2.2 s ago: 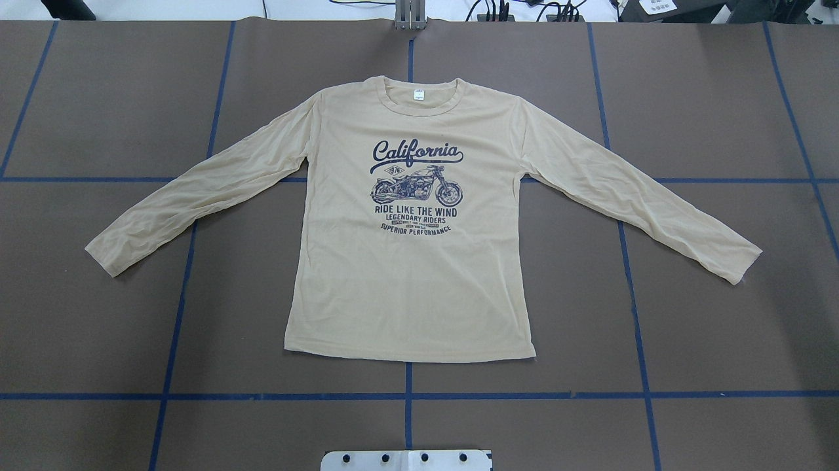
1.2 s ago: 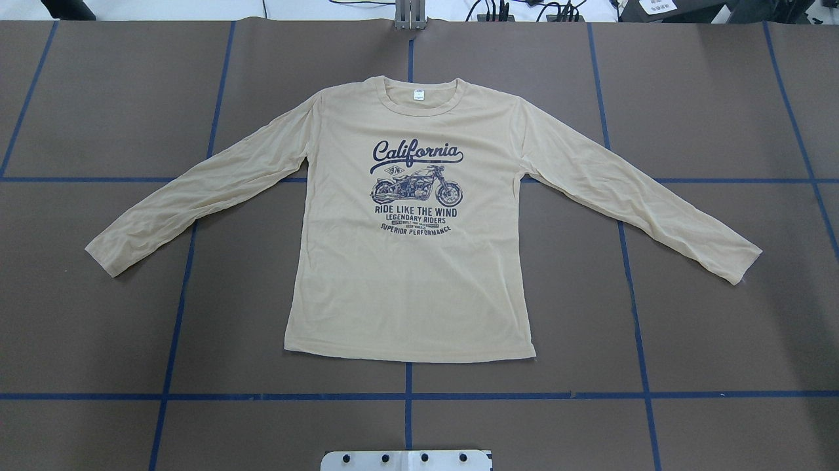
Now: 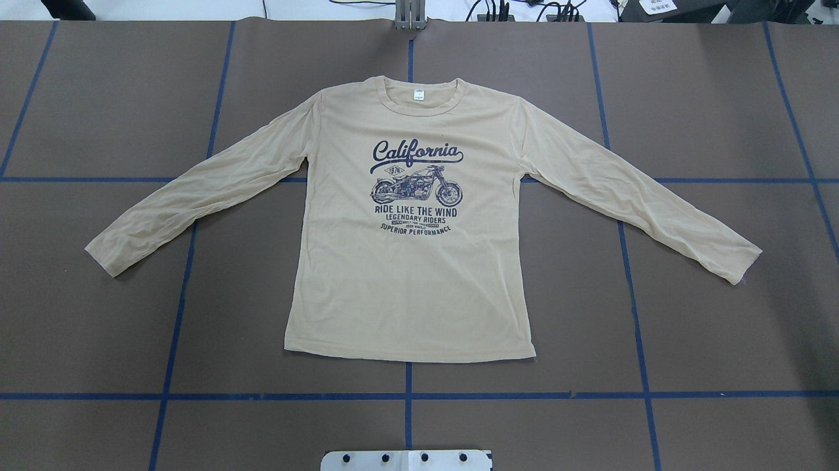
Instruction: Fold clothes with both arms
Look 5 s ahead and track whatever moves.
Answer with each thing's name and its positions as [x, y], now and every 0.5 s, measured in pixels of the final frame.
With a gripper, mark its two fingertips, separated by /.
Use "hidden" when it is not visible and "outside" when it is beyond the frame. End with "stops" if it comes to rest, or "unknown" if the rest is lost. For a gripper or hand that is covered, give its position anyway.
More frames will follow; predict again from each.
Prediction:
cream long-sleeve shirt: [414, 217] [414, 217] [414, 217] [414, 217] [414, 217] [414, 217] [414, 217] [413, 216] [399, 215] [388, 216] [383, 217]
robot's right gripper: outside [818, 214]/outside [745, 234]/[789, 231] [737, 244]/[768, 242] [738, 248]/[767, 245] [737, 250]/[762, 248] [743, 248]/[748, 248] [724, 223]/[725, 223] [621, 130]/[622, 130] [469, 65]/[470, 65] [352, 53]/[353, 53]

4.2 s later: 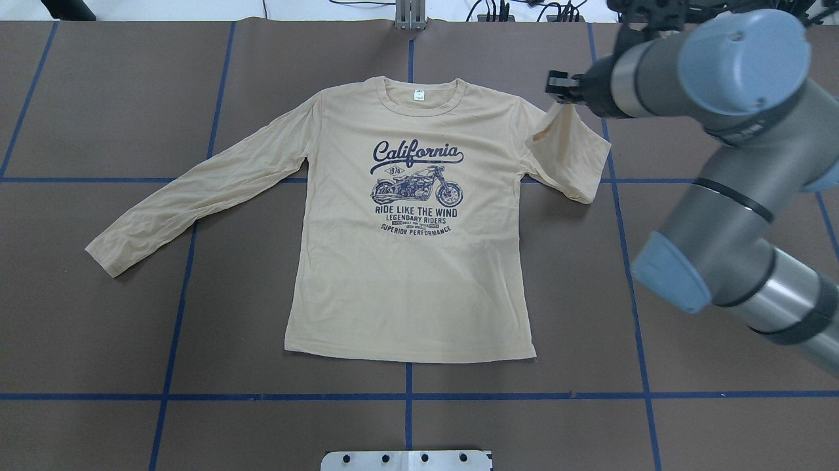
robot's left gripper: outside outside outside outside outside outside outside/[35, 181] [26, 182]/[71, 201] [66, 213]/[107, 232] [95, 241]/[124, 257] [101, 254]/[126, 268]
robot's right gripper: [561, 98]/[562, 98] [409, 45]/[410, 45] [326, 58]/[327, 58] [256, 45]/[282, 57] [230, 22]/[289, 47] [354, 54]/[415, 67] [543, 112]/[604, 108] [685, 165]/[735, 156] [739, 188]/[787, 178] stops

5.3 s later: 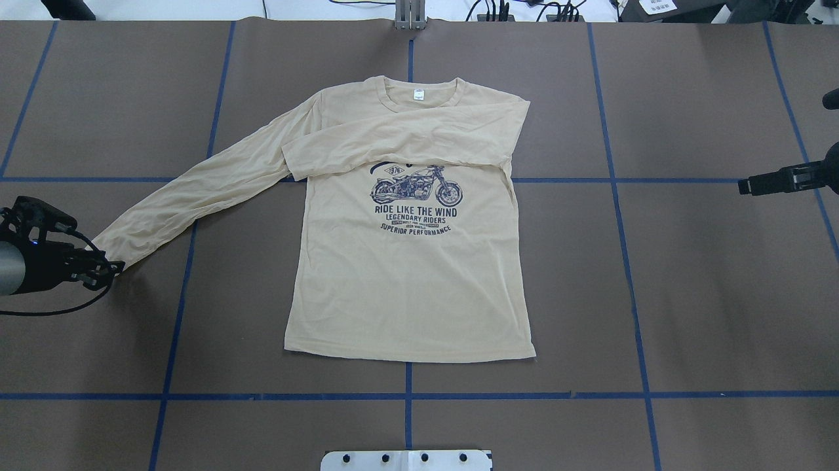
cream long-sleeve shirt: [378, 218] [378, 218] [383, 218] [396, 217] [406, 218] stops
robot's left gripper: [103, 255]/[125, 267] [113, 257]/[113, 257] [138, 232]/[139, 232] [241, 155]/[241, 155] [364, 78]/[364, 78] [457, 70]/[458, 70] [506, 80]/[544, 72] [445, 112]/[498, 116] [313, 174]/[361, 188] [243, 263]/[292, 272] [257, 337]/[302, 334]
robot's right gripper: [741, 188]/[790, 179] [740, 188]/[789, 179] [740, 188]/[788, 179] [739, 188]/[788, 179] [738, 187]/[787, 178] [737, 186]/[786, 177] [735, 184]/[783, 175] [694, 174]/[742, 172] [627, 207]/[677, 209] [550, 277]/[603, 284] [532, 309]/[585, 318]

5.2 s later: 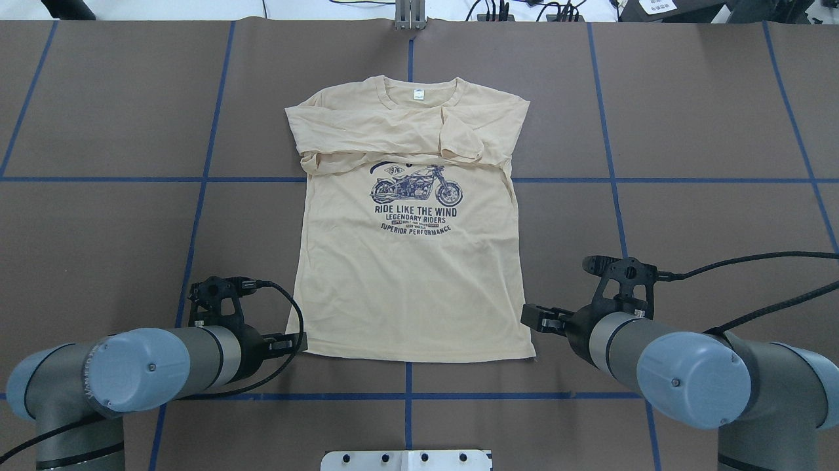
cream long-sleeve shirt: [410, 220] [410, 220] [410, 220] [410, 220] [410, 220] [410, 220] [410, 220] [410, 220] [410, 220] [411, 225] [412, 268]
robot's left gripper: [261, 345]/[303, 340] [281, 350]/[298, 347] [283, 352]/[299, 349] [291, 350]/[293, 350] [292, 346]/[292, 346] [293, 346]/[294, 346] [294, 347]/[295, 347] [294, 346]/[295, 346] [294, 346]/[295, 346] [298, 347]/[299, 347] [285, 392]/[285, 392]
robot's right gripper: [532, 311]/[584, 320] [531, 312]/[583, 321] [530, 314]/[583, 322] [529, 315]/[581, 323] [524, 317]/[576, 325] [513, 328]/[561, 337] [519, 346]/[545, 351] [519, 351]/[541, 354] [521, 352]/[522, 352] [519, 346]/[519, 346] [557, 386]/[558, 386]

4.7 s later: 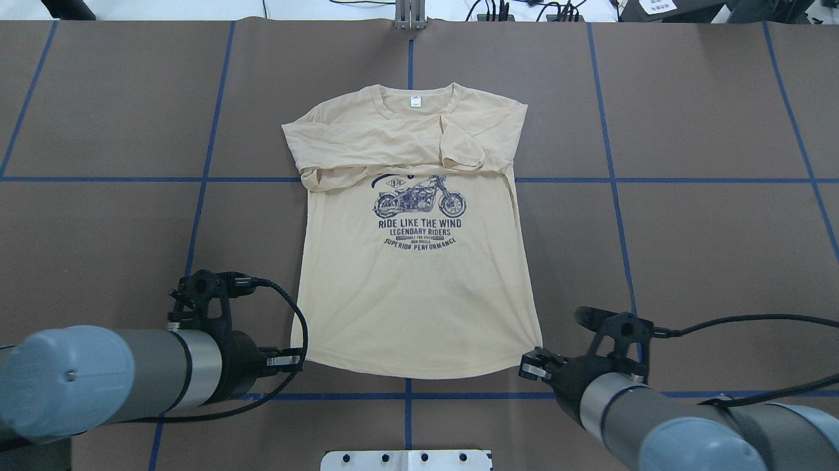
cream long-sleeve shirt: [412, 232] [412, 303] [408, 272] [404, 237] [403, 225] stops
robot's left gripper: [297, 357]/[298, 357] [275, 425]/[275, 425] [294, 349]/[295, 349] [275, 241]/[276, 241] [273, 163]/[274, 163] [280, 159]/[280, 159] [282, 152]/[303, 155] [243, 192]/[291, 200] [274, 260]/[316, 266] [294, 276]/[317, 279] [307, 277]/[309, 277]
robot's right gripper: [534, 353]/[534, 353] [567, 407]/[567, 407] [524, 322]/[524, 322] [517, 218]/[518, 218] [515, 169]/[515, 169] [520, 160]/[520, 160] [507, 145]/[527, 149] [519, 141]/[568, 146] [533, 148]/[583, 150] stops

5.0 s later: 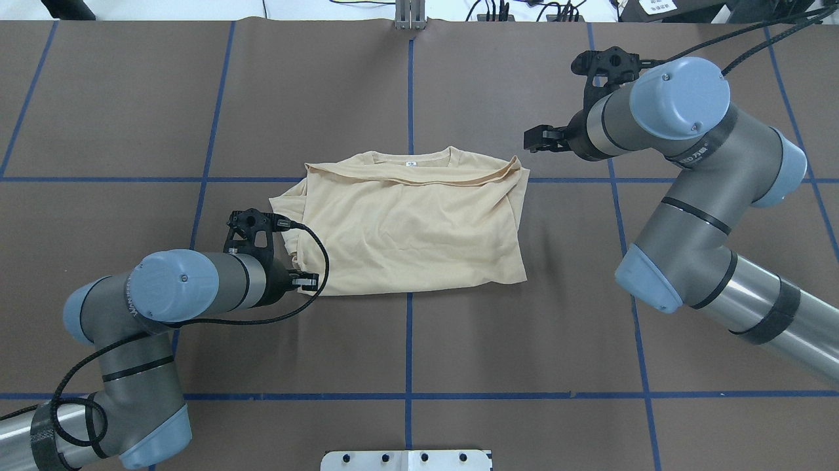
cream long-sleeve shirt: [405, 221] [401, 216] [381, 201] [350, 168] [334, 150] stops
robot's left gripper: [307, 277]/[308, 277] [291, 253]/[291, 253] [263, 149]/[263, 149] [268, 53]/[269, 53] [244, 46]/[271, 58] [219, 52]/[261, 71] [221, 57]/[263, 74] stops
robot's right gripper: [533, 148]/[583, 150] [532, 149]/[582, 151] [529, 151]/[579, 153] [526, 153]/[575, 155] [494, 159]/[544, 164] [413, 152]/[455, 167] [402, 170]/[423, 177] [401, 170]/[420, 176] [403, 170]/[419, 175] [402, 173]/[411, 176] [413, 182]/[414, 182]

